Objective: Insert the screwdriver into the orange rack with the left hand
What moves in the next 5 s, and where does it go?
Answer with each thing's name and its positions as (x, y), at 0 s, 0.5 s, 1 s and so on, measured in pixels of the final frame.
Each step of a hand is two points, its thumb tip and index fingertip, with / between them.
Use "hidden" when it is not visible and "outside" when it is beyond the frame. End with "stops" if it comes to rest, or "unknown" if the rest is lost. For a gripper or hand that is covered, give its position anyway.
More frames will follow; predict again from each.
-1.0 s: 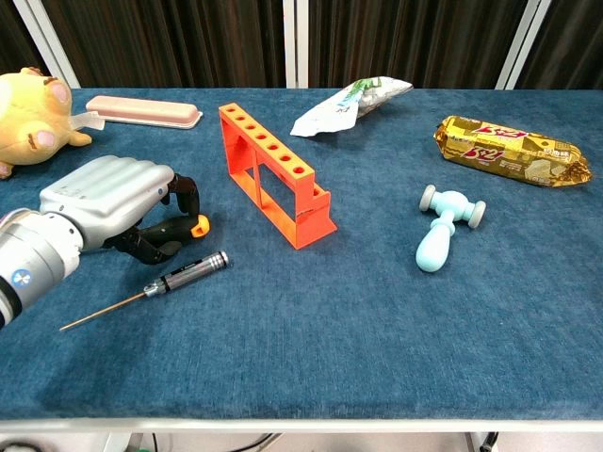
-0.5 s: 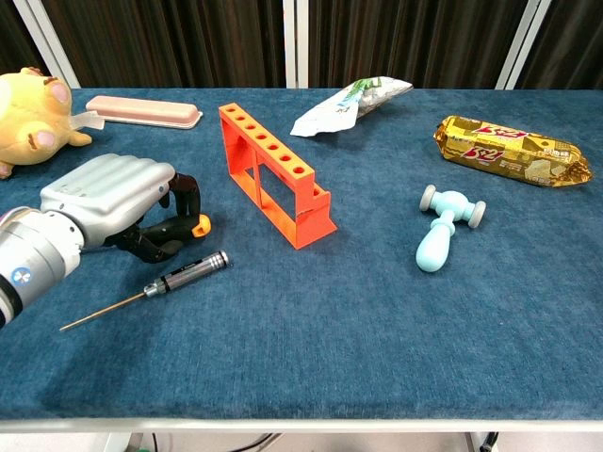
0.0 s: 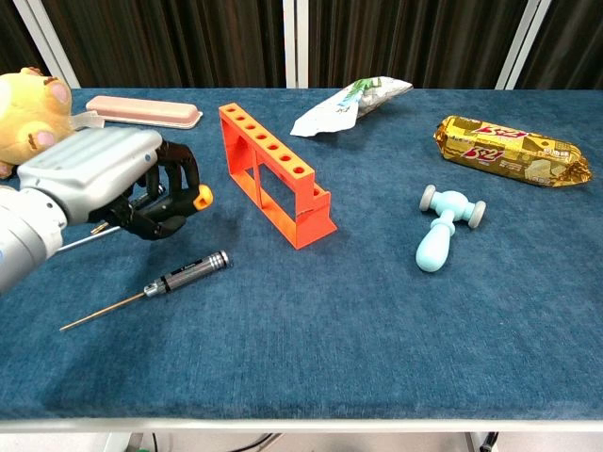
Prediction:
black screwdriver with orange cap: (143, 218) (129, 118) (162, 29) (231, 6) (266, 8) (274, 25) (272, 40) (273, 62) (274, 89) (270, 105) (267, 120)
five-fingered robot hand: (181, 222)/(192, 191) (156, 108)/(158, 67) outside outside outside outside (282, 1)/(284, 0) (286, 9)/(287, 2) (287, 40)/(286, 14) (279, 65)/(277, 39) (270, 84)/(268, 56)

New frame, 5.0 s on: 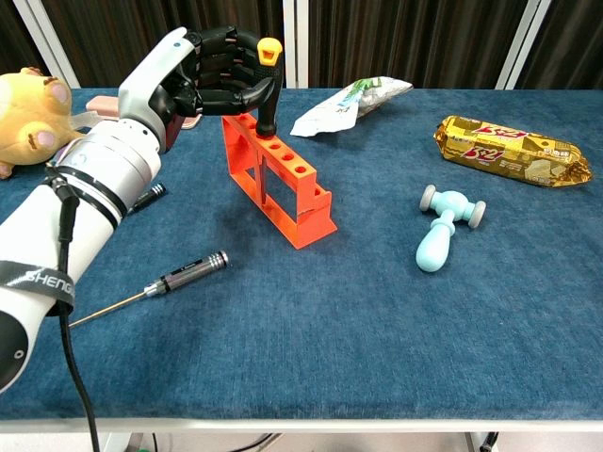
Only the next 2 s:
five-fingered robot hand: (270, 84)/(268, 56) (268, 91)/(264, 59) (261, 92)/(257, 42) (183, 86)/(168, 15) (80, 76)/(52, 8)

